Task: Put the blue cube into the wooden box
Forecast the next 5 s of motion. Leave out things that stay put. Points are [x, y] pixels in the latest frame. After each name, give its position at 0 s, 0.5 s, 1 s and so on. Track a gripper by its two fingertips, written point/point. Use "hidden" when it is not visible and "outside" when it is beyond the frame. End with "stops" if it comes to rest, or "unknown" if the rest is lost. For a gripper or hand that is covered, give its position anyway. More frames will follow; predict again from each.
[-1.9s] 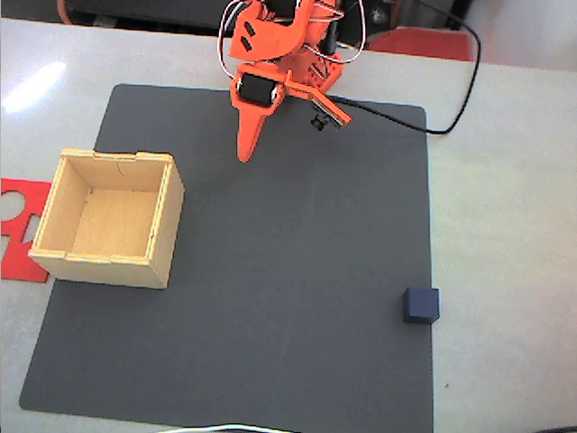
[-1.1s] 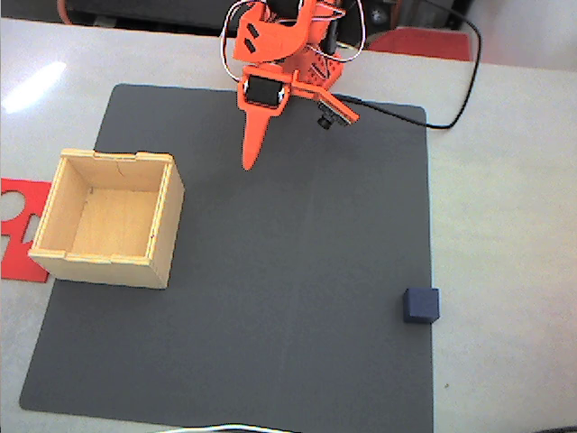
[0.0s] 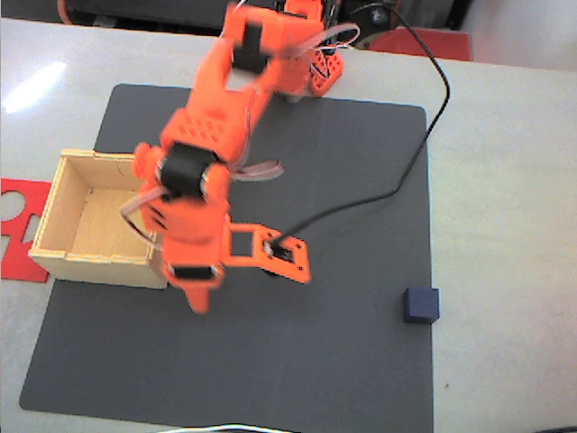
dark blue cube: [421, 306] [421, 306] [421, 306] [421, 306] [421, 306] [411, 304] [373, 341] [92, 227] [28, 176] [50, 198] [78, 227]
gripper: [204, 285]/[201, 304] [330, 304]/[351, 321] [368, 292]/[403, 302] [380, 291]/[415, 293] [392, 311]/[432, 312] [393, 308]/[426, 311] [372, 341]/[396, 351] [105, 233]/[99, 248] [30, 174]/[11, 183] [55, 197]/[37, 209] [81, 224]/[65, 238]

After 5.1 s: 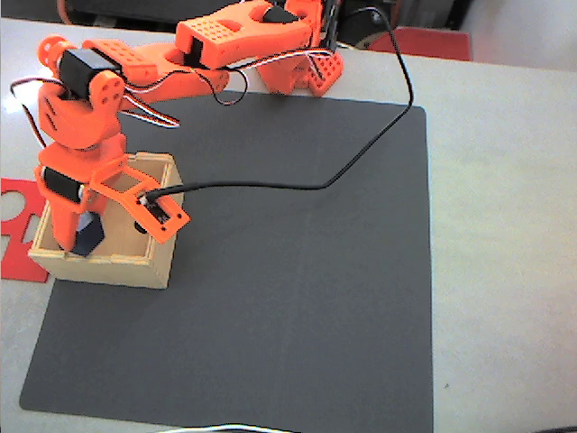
dark blue cube: [84, 233] [113, 253] [182, 285] [251, 329] [278, 336] [278, 336] [278, 336] [274, 333] [258, 316] [112, 218] [46, 180]
gripper: [88, 231]/[72, 245] [119, 249]/[105, 265] [189, 279]/[181, 298] [219, 274]/[208, 312] [234, 296]/[229, 336] [290, 310]/[310, 354] [283, 313]/[304, 354] [265, 318]/[277, 349] [272, 322]/[282, 340] [76, 210]/[62, 222] [51, 185]/[31, 196]

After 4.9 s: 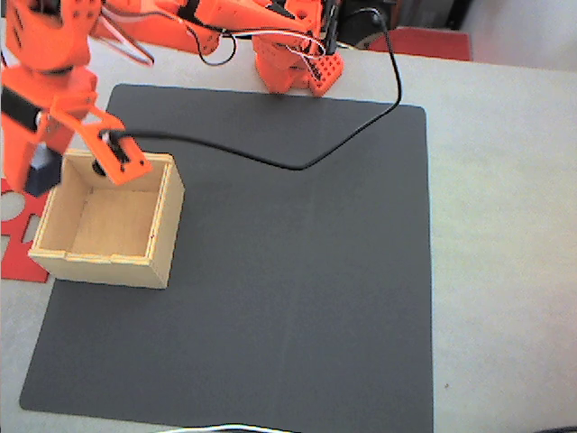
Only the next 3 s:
dark blue cube: [41, 172] [70, 210] [94, 235] [112, 240] [125, 244] stops
gripper: [44, 177]/[24, 187] [87, 208]/[70, 222] [91, 211]/[54, 240] [72, 160]/[71, 160] outside outside [273, 48]/[273, 48]

